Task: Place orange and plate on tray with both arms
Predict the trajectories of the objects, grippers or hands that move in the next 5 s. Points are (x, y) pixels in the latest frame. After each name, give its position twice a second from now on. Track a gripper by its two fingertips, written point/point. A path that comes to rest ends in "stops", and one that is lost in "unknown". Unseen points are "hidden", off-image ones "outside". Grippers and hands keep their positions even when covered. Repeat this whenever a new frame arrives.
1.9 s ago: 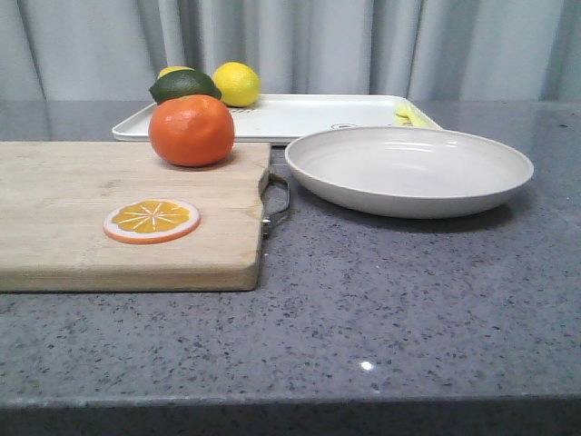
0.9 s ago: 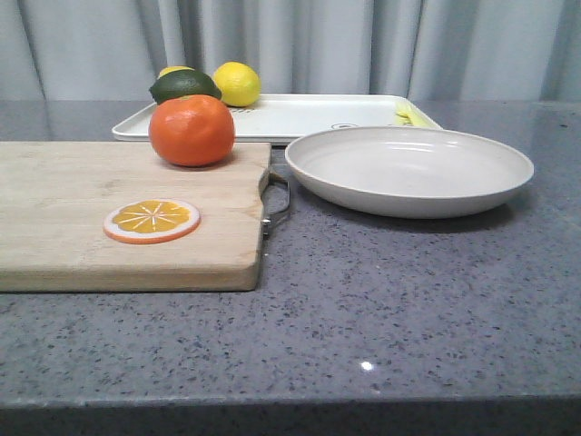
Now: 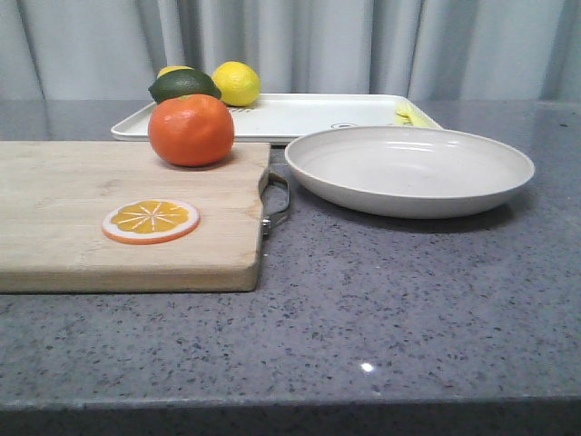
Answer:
whole orange: (192, 130) (192, 130) (192, 130) (192, 130) (192, 130) (192, 130) (192, 130) (192, 130) (192, 130) (197, 130) (283, 74)
robot's left gripper: outside outside outside outside outside outside (131, 36)/(193, 21) (179, 99)/(237, 87) (176, 124)/(235, 114) (179, 126)/(229, 117) (234, 46)/(285, 32)

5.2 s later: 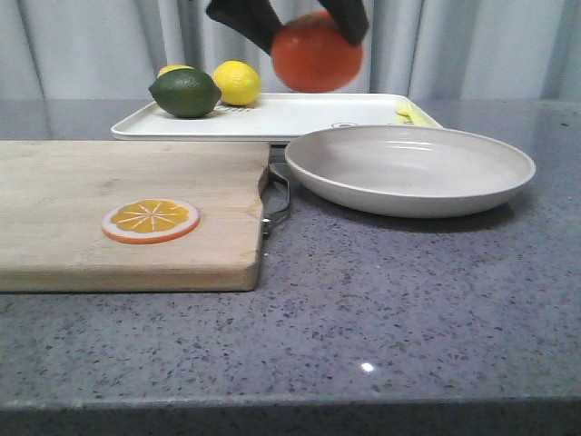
whole orange: (317, 52) (390, 124) (387, 134) (386, 139) (386, 143) stops
robot's left gripper: (296, 54)/(349, 40) (368, 120)/(424, 112) (365, 131)/(420, 125) (363, 128)/(423, 121) (366, 87)/(420, 77) (376, 26)/(390, 22) outside outside outside outside outside

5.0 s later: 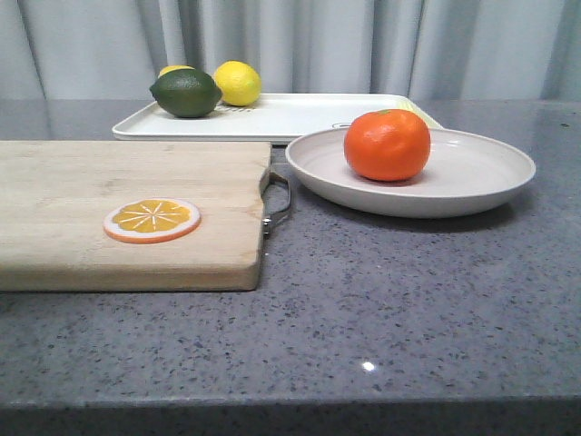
whole orange: (387, 145) (387, 145) (387, 145) (387, 145) (387, 145) (385, 148) (371, 105) (340, 35) (320, 53) (300, 72) (291, 83)
round white plate: (409, 172) (409, 172) (409, 172) (409, 172) (409, 172) (410, 176) (394, 131) (359, 56) (336, 73) (313, 90) (302, 99)
robot's right gripper: outside outside (520, 120)/(565, 120) (495, 161)/(538, 161) (504, 163)/(523, 162) (505, 158)/(512, 158) (503, 122)/(507, 123) (456, 39)/(460, 40) (384, 52)/(388, 54) (382, 71)/(385, 73) (373, 89)/(376, 90)

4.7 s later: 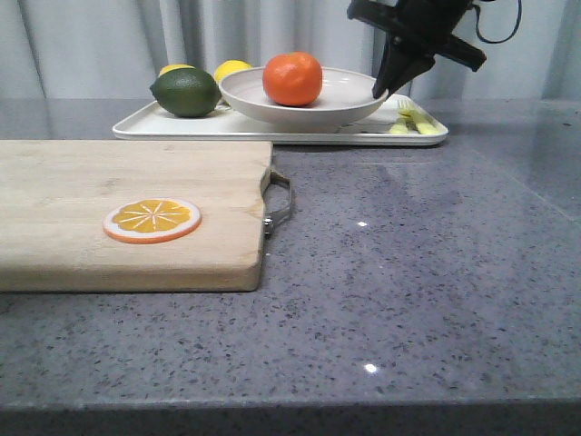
whole orange: (292, 79) (290, 86) (286, 94) stops
round white plate: (304, 96) (300, 101) (299, 111) stops
robot's right gripper: (378, 90)/(380, 91) (371, 98)/(374, 100) (366, 101)/(376, 105) (373, 78)/(380, 81) (390, 28)/(390, 28) outside outside outside outside outside outside

